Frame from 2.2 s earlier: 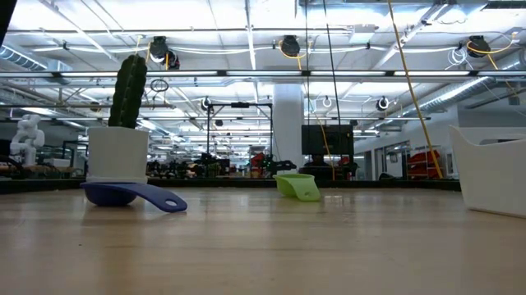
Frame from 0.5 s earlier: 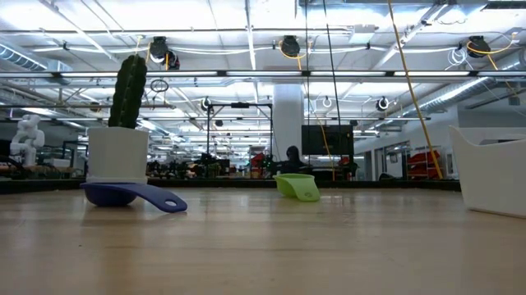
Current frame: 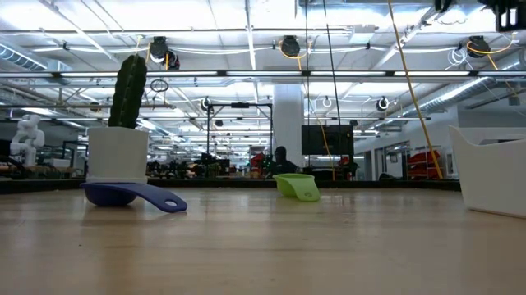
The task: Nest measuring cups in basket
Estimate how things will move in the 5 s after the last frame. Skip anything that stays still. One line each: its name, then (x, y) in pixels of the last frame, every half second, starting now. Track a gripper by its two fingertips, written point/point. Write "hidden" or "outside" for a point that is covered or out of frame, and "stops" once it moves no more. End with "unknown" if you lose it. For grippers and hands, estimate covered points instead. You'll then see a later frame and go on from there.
robot's right gripper: outside outside outside outside outside outside outside (517, 82)/(509, 102) outside outside outside

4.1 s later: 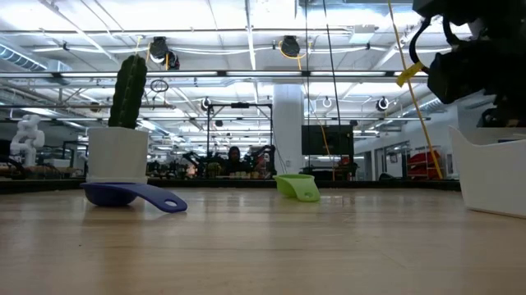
green measuring cup: (297, 187) (297, 187) (297, 187) (297, 187) (305, 187) (313, 186) (317, 186) (316, 184) (316, 184) (316, 184) (320, 166)
robot's left gripper: outside outside (274, 30)/(284, 16) (296, 109)/(316, 93) (281, 174)/(316, 156) (292, 194)/(324, 179) (323, 194)/(352, 173) (303, 124)/(327, 103) (305, 150)/(312, 148) (317, 173)/(320, 174) (311, 186)/(312, 187)
robot's right gripper: outside outside outside outside outside outside outside outside outside outside (506, 11)/(506, 11)

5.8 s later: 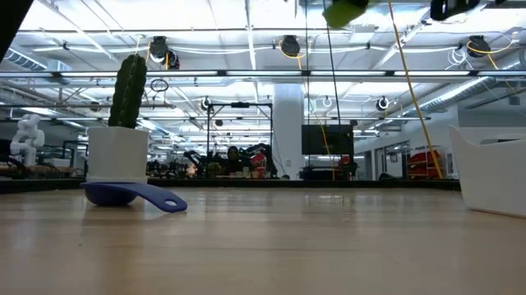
robot's left gripper: (362, 8)/(363, 7) outside outside outside outside outside outside outside outside outside outside

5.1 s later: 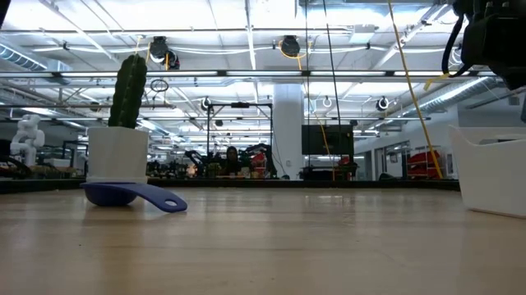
robot's left gripper: outside outside outside outside outside (277, 25)/(294, 6) (155, 111)/(164, 103) (106, 150)/(94, 146) (119, 126)/(97, 122) (92, 149)/(66, 148) (94, 177)/(67, 180)
robot's right gripper: outside outside outside outside outside outside (455, 6)/(456, 30) outside/(436, 9) outside/(425, 8) outside/(423, 8) outside

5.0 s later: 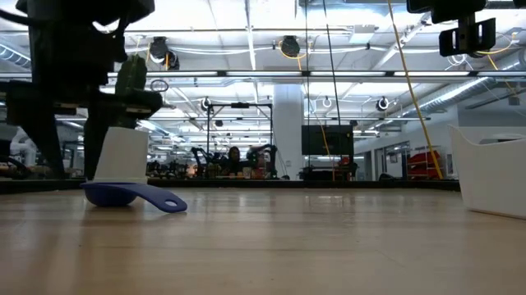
blue measuring cup: (131, 196) (147, 191) (175, 171) (225, 95) (264, 14) (275, 1) (278, 6) (278, 4) (279, 2) hidden hidden
robot's left gripper: (94, 177)/(67, 180) (102, 196)/(76, 201) (140, 184)/(137, 185) (216, 98)/(215, 98) (250, 0)/(250, 0) outside (280, 5)/(280, 5) (280, 4)/(280, 4) outside outside outside

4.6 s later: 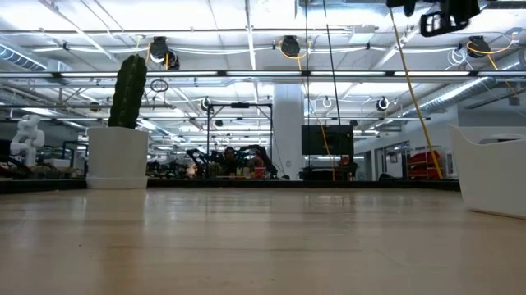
robot's left gripper: outside outside outside outside outside outside outside outside outside outside (279, 36)/(279, 36)
robot's right gripper: outside outside outside outside outside outside outside outside (443, 32)/(443, 33) (410, 21)/(410, 21) (386, 24)/(386, 24)

